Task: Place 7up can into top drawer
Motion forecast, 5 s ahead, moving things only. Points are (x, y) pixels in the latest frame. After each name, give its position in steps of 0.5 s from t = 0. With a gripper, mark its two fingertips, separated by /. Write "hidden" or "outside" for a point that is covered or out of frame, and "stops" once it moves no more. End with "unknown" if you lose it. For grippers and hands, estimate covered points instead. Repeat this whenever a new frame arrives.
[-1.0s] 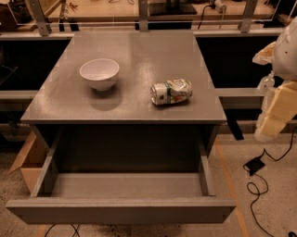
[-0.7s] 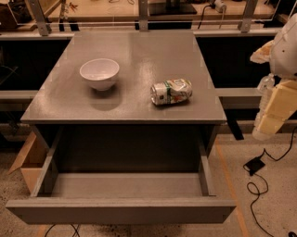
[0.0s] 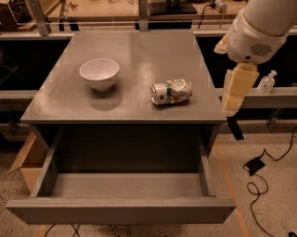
7up soda can: (171, 92) (171, 92) (171, 92) (171, 92) (171, 92) (173, 93) (175, 92) (179, 91) (178, 95) (174, 115) (165, 135)
robot gripper: (229, 113)/(216, 50) (208, 104)/(197, 50) (191, 104)/(180, 56) (183, 110)/(171, 65) (176, 112)/(167, 75) (174, 106)/(169, 83) (175, 101)/(171, 84) (181, 102)/(176, 83) (179, 107)/(174, 87) (174, 127)/(171, 106) (165, 147)/(163, 127)

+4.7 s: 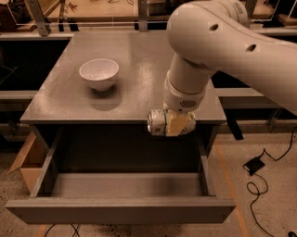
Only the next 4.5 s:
7up soda can: (171, 123) (162, 141) (158, 150) (155, 154) (153, 159) (152, 156) (153, 156) (153, 156) (150, 161) (146, 167)
robot gripper: (172, 135)/(168, 114) (162, 153)/(160, 133) (158, 163)/(156, 143) (155, 167)/(154, 147) (153, 171)/(152, 152) (152, 168)/(152, 149) (153, 168)/(152, 149) (153, 168)/(152, 149) (154, 175)/(152, 146) (155, 184)/(153, 142)

